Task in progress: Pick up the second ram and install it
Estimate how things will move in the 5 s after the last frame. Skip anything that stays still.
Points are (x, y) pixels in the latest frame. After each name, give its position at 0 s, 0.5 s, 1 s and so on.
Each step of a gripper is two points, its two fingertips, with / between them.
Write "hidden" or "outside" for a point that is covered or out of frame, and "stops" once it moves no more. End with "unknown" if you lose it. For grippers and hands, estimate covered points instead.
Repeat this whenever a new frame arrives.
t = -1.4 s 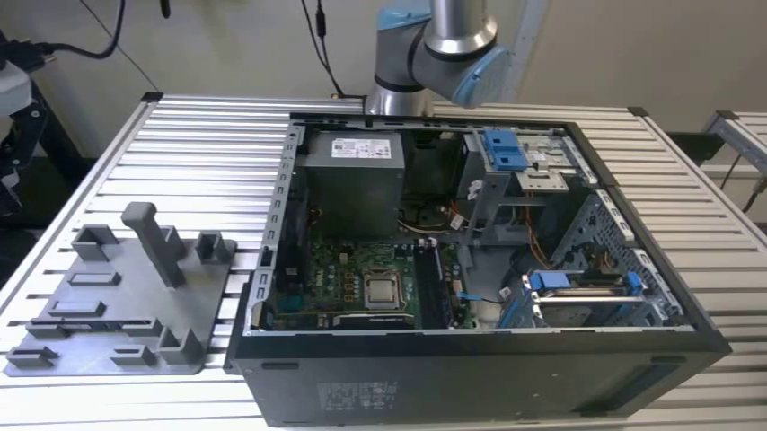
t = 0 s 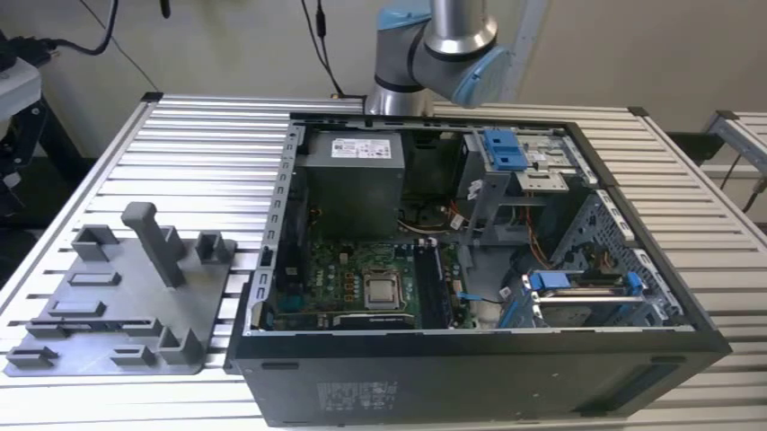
gripper: (12, 211)/(12, 212) (13, 212)/(12, 213) (13, 212)/(12, 213) (15, 213)/(14, 213) (17, 214)/(16, 215) (18, 216)/(17, 217) (19, 218)/(18, 219) (20, 220)/(19, 221) (21, 222)/(20, 223) stops

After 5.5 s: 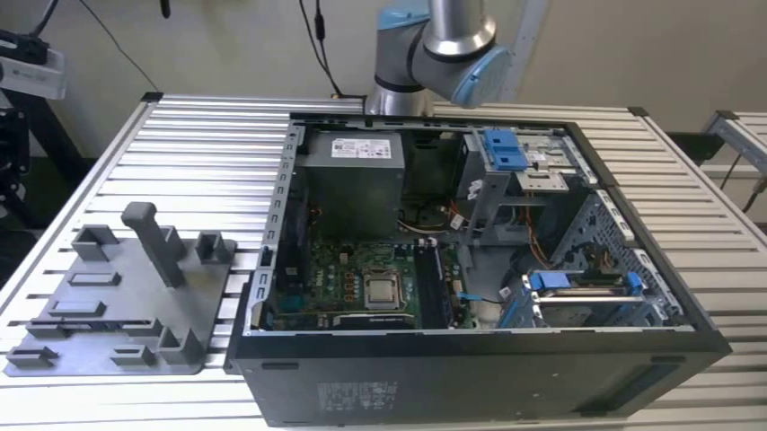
gripper: (22, 228)/(22, 229) (23, 228)/(22, 229) (28, 223)/(17, 235) (32, 216)/(11, 242) (33, 217)/(12, 242) (36, 219)/(15, 245) (38, 224)/(18, 250) (40, 229)/(20, 255) (44, 236)/(25, 262) (47, 243)/(29, 269) (51, 251)/(33, 277)

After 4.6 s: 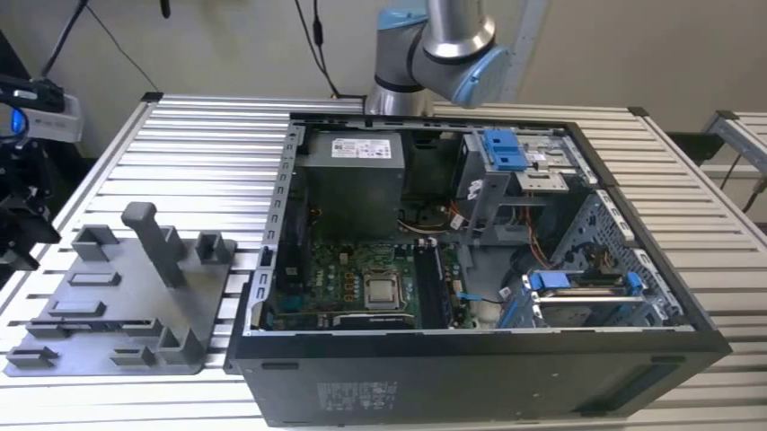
gripper: (48, 245)/(30, 271) (51, 252)/(34, 278) (55, 259)/(38, 286) (60, 264)/(43, 290) (64, 269)/(48, 295) (68, 275)/(52, 301) (71, 282)/(56, 309) (74, 289)/(59, 316) (76, 297)/(61, 324) (80, 302)/(66, 328) (84, 305)/(70, 331)

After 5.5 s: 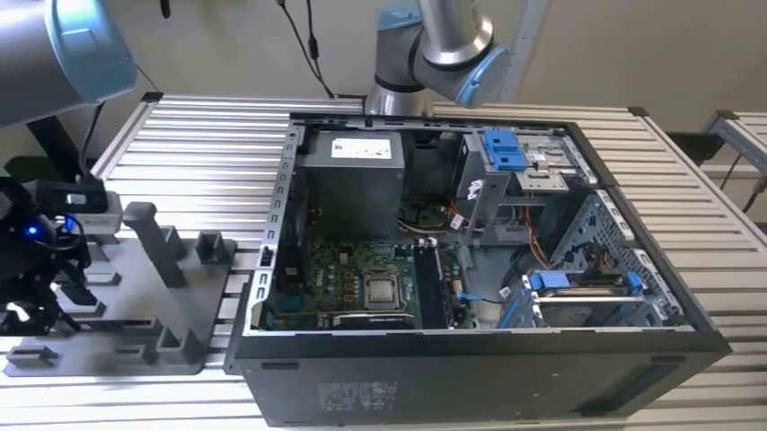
gripper: (87, 307)/(73, 333) (88, 307)/(74, 332) (91, 307)/(77, 333) (92, 309)/(79, 334) (94, 312)/(82, 337) (97, 315)/(85, 340) stops

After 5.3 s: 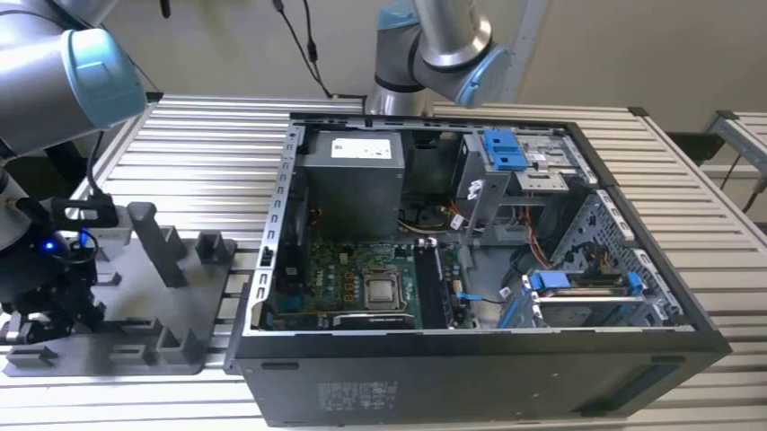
RAM stick: (93, 327) (93, 326) (93, 326) (93, 326) (93, 325) (91, 324) (90, 321) (88, 319) (86, 316) (85, 314) (83, 311)
gripper: (95, 321)/(89, 335) (94, 324)/(90, 332) (93, 326)/(91, 329) (93, 326)/(91, 329) (93, 326)/(91, 329) (92, 325)/(91, 328) (89, 322)/(88, 326) (85, 319)/(84, 322) (82, 315)/(80, 319) stops

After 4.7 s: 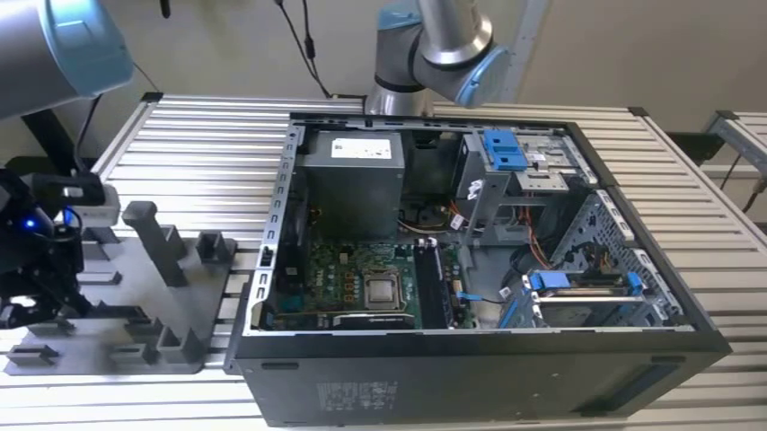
RAM stick: (84, 312) (82, 310) (80, 307) (79, 304) (77, 301) (75, 298) (73, 296) (71, 292) (69, 289) (67, 285) (63, 281)
gripper: (80, 314)/(79, 317) (79, 312)/(78, 315) (77, 309)/(76, 312) (76, 305)/(75, 308) (74, 303)/(73, 306) (72, 300)/(71, 304) (70, 298)/(68, 301) (66, 294)/(64, 298) (62, 290)/(61, 294) (59, 287)/(57, 290) (55, 282)/(53, 286)

